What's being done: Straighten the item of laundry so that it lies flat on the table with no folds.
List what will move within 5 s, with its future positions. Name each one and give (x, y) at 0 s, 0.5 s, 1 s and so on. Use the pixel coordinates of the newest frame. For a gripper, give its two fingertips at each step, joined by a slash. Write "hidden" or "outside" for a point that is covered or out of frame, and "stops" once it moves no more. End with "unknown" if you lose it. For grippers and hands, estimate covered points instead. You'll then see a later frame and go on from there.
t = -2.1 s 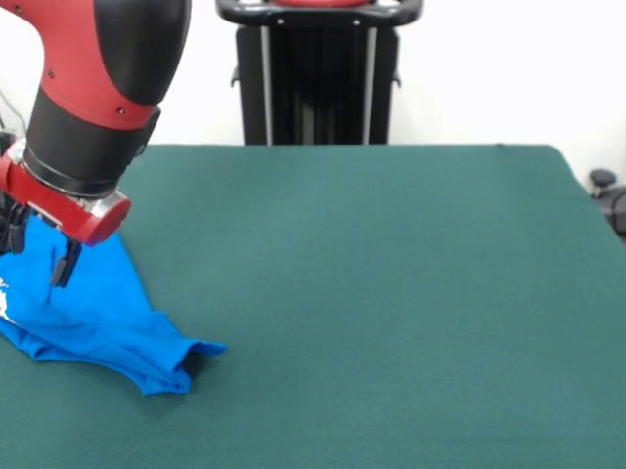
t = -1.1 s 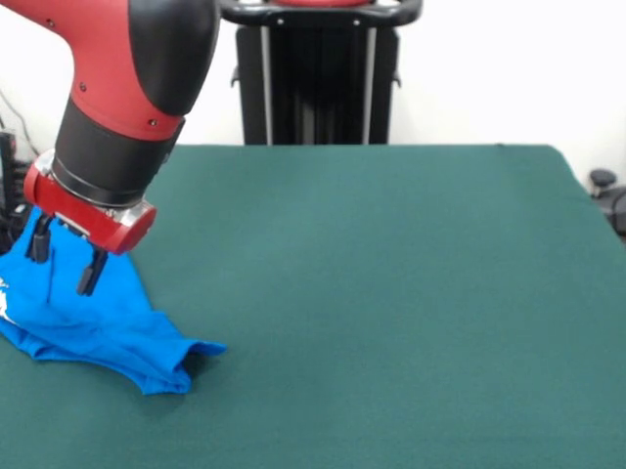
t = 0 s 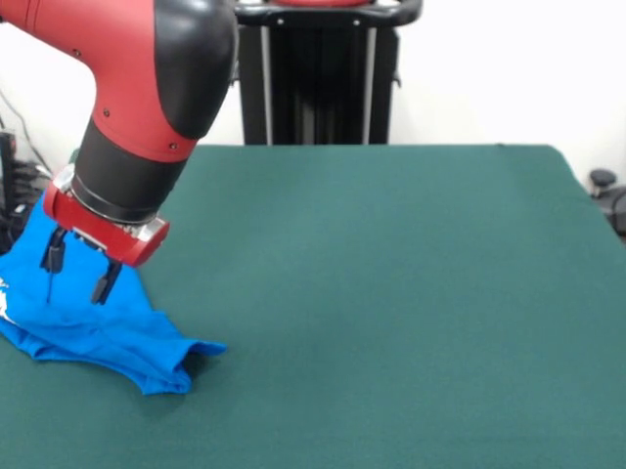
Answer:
gripper: (93, 303)/(58, 280) (82, 302)/(47, 279) (68, 308)/(32, 285) (60, 332)/(24, 309) (76, 347)/(41, 326) (75, 347)/(40, 326) (76, 347)/(40, 326) (76, 347)/(40, 326) (71, 330)/(36, 309) (43, 305)/(6, 281) (25, 296)/outside

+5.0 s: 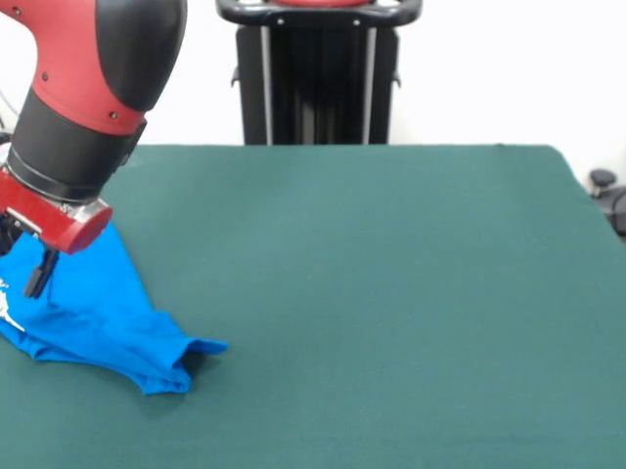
gripper: (27, 298)/outside (30, 295)/outside (41, 290)/(6, 266) (36, 288)/(2, 265) (42, 291)/(9, 268) (53, 294)/(18, 271) (55, 295)/(21, 273) (68, 301)/(35, 279) (87, 307)/(55, 287) (99, 311)/(65, 291) (99, 310)/(66, 291)

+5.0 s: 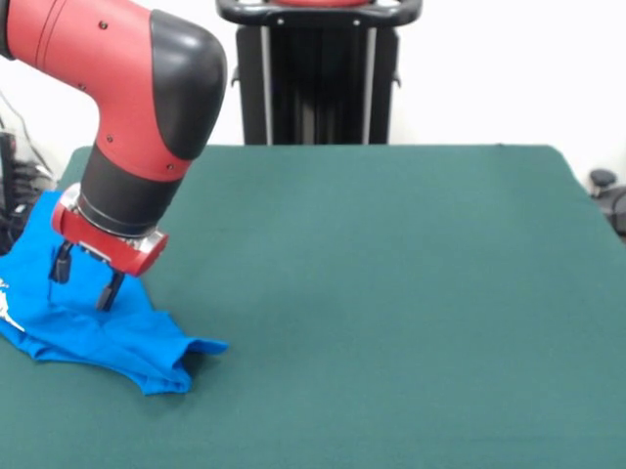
gripper: (98, 310)/(65, 290) (93, 306)/(60, 287) (89, 305)/(54, 286) (83, 306)/(48, 286) (81, 308)/(46, 288) (77, 312)/(42, 293) (69, 325)/(33, 306) (62, 331)/(26, 312) (61, 331)/(25, 312) (44, 323)/(44, 323) (43, 325)/(43, 325)

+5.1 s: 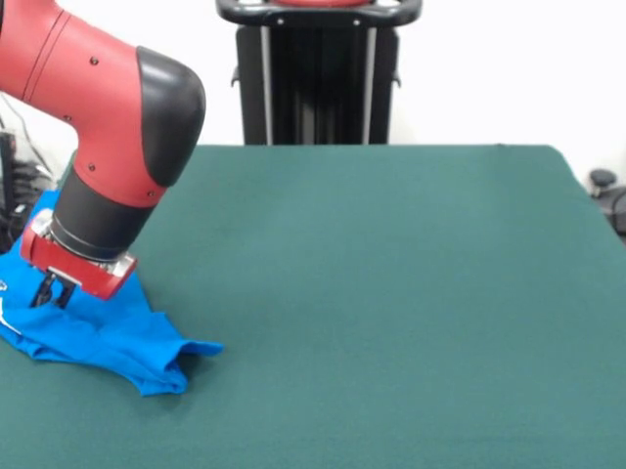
gripper: (43, 325)/(43, 325) (47, 323)/(47, 323) (68, 280)/(68, 280) (70, 252)/(70, 252) (74, 251)/(74, 251) (101, 270)/(67, 252) (109, 275)/(76, 257) (107, 274)/(74, 257) (85, 269)/(53, 251) (79, 268)/(46, 249) (70, 273)/(36, 254)

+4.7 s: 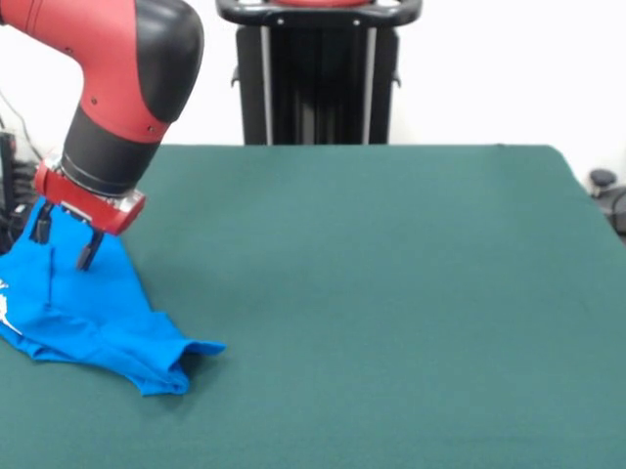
gripper: (78, 269)/(45, 250) (57, 277)/(23, 258) (14, 284)/outside (7, 288)/outside (7, 289)/outside (9, 289)/outside (19, 292)/outside (30, 296)/outside (32, 297)/outside (40, 301)/(4, 280) (66, 310)/(32, 292)

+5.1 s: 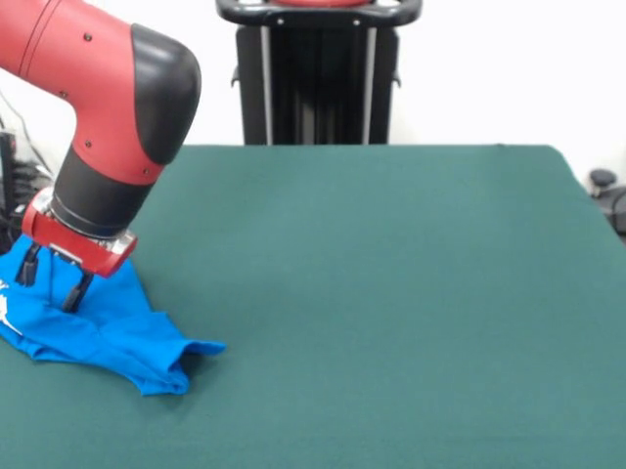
gripper: (65, 311)/(30, 293) (65, 312)/(31, 293) (65, 312)/(30, 293) (64, 312)/(30, 293) (62, 312)/(28, 293) (56, 310)/(22, 291) (50, 309)/(16, 290) (48, 310)/(14, 291) (47, 312)/(16, 294) (35, 311)/(35, 311) (35, 311)/(35, 311)

